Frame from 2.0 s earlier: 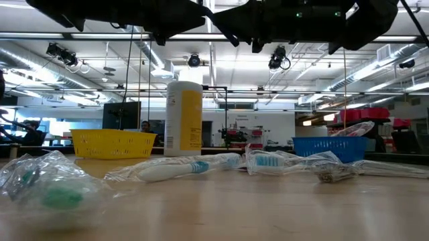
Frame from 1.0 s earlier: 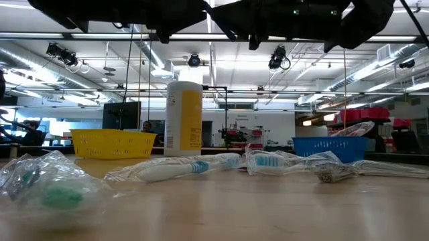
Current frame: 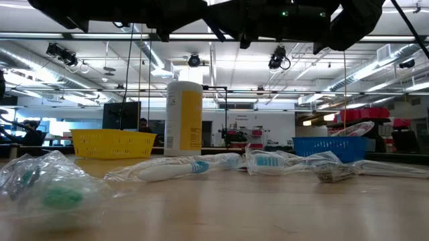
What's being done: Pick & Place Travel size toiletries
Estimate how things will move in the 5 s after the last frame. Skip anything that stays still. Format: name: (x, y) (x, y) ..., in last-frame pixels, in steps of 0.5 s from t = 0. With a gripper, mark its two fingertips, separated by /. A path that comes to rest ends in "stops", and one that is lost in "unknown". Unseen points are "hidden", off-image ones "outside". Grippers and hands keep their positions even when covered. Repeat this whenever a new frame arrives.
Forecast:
dark blue razor: (212, 23) (212, 24) (212, 25) (196, 41) (187, 51) hidden hidden hidden hidden hidden hidden
robot's left gripper: (208, 14)/(208, 7) (208, 13)/(208, 4) (208, 13)/(208, 8) (205, 34)/(205, 31) (187, 35)/(186, 30) outside outside outside outside (72, 22)/(73, 11) (152, 46)/(157, 44)
robot's right gripper: (201, 12)/(202, 15) (201, 13)/(201, 16) (201, 15)/(201, 18) (202, 50)/(203, 57) (216, 82)/(215, 87) (220, 89)/(219, 93) (211, 70)/(209, 72) (207, 57)/(205, 59) (209, 50)/(205, 55) (223, 82)/(217, 88) (242, 126)/(249, 125)

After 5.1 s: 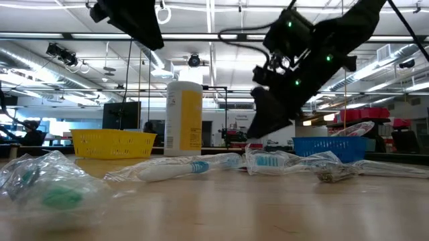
slim clear toiletry packet: hidden hidden hidden hidden (224, 80) (219, 70) (208, 64) (170, 70) (132, 76) (116, 96) (106, 121)
robot's left gripper: (156, 49)/(162, 47) (171, 52)/(177, 52) (171, 52)/(177, 51) (169, 57)/(173, 57) (206, 44)/(207, 35) (207, 53)/(208, 45) (207, 53)/(207, 49) (201, 57)/(201, 55) (138, 73)/(138, 75) (95, 77)/(97, 78) (92, 122)/(95, 124)
robot's right gripper: (247, 136)/(255, 136) (247, 160)/(255, 158) (248, 163)/(252, 162) (225, 123)/(225, 124) (217, 80)/(215, 82) (208, 54)/(207, 57) (208, 57)/(207, 60) (209, 57)/(207, 61) (219, 95)/(219, 96) stops

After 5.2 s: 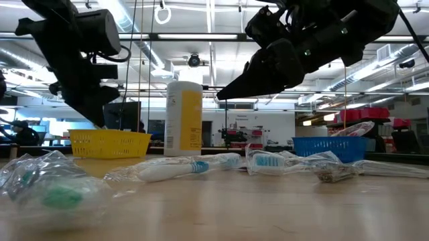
wrapped blue-bristled toothbrush: (294, 163) (294, 163) (294, 163) (296, 163) (297, 163) (298, 151) (310, 102) (340, 108) (349, 131) stops
robot's left gripper: (99, 123)/(102, 124) (103, 125)/(109, 128) (112, 122)/(121, 124) (119, 120)/(127, 121) stops
robot's right gripper: (219, 96)/(219, 96) (223, 103)/(222, 103) (305, 130)/(286, 131) (318, 158)/(300, 154) (320, 172)/(306, 167) (320, 166)/(316, 165) (319, 100)/(317, 100) (341, 110)/(343, 110) (347, 132)/(348, 132) (338, 135)/(341, 133) (317, 116)/(320, 116)

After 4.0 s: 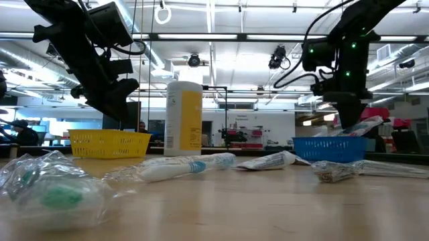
red-capped toothpaste tube: (292, 159) (292, 159) (292, 159) (292, 159) (292, 159) (292, 159) (294, 158) (294, 158) (324, 109) hidden hidden
robot's right gripper: (347, 132)/(348, 132) (338, 135)/(341, 133) (317, 116)/(320, 116) (310, 102)/(312, 106) (289, 108)/(295, 117) (289, 147)/(297, 153) (285, 160)/(291, 164) (287, 161)/(290, 162) (291, 121)/(292, 127) outside outside

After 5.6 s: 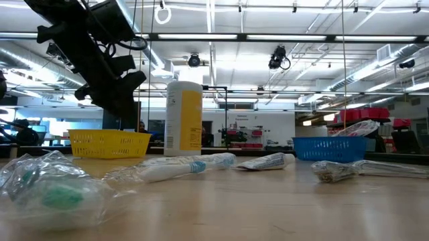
clear packet of cotton swabs: (390, 169) (390, 169) (390, 169) (390, 169) (390, 169) (390, 169) (350, 129) (299, 80) (248, 31) (245, 27) (243, 23)
robot's left gripper: (127, 117)/(137, 116) (131, 115)/(140, 114) (143, 107)/(152, 106) (152, 105)/(159, 103) (164, 94)/(169, 89) (165, 91)/(170, 86) (165, 91)/(170, 86) (168, 87)/(173, 82) (203, 48)/(205, 39) (245, 43)/(248, 31) (249, 36)/(253, 21)
robot's right gripper: outside outside outside (358, 72)/(336, 89) (320, 108)/(307, 115) (393, 166)/(363, 165) (366, 175)/(357, 173) (271, 69)/(270, 70) (241, 25)/(243, 29) (238, 21)/(239, 26) (237, 16)/(238, 21)

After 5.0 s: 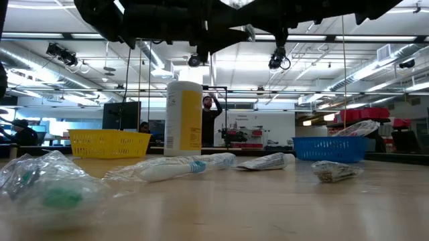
clear packet of cotton swabs: (243, 23) (238, 27) (232, 31) (193, 70) (135, 104) (115, 130) hidden hidden hidden hidden hidden
robot's left gripper: (249, 36)/(253, 21) (250, 31)/(252, 23) (248, 42)/(250, 38) (214, 95)/(217, 93) (125, 114)/(129, 115) (102, 138)/(106, 141) (110, 140)/(117, 144) (146, 112)/(152, 114) (200, 86)/(206, 79) (204, 144)/(215, 136) (196, 175)/(203, 175)
robot's right gripper: (237, 16)/(238, 21) (228, 20)/(229, 25) (229, 27)/(230, 32) (249, 83)/(255, 88) (262, 100)/(267, 103) (263, 97)/(266, 104) (280, 114)/(277, 121) (275, 113)/(270, 121) (271, 112)/(268, 118) (267, 107)/(264, 114) (267, 106)/(263, 114)

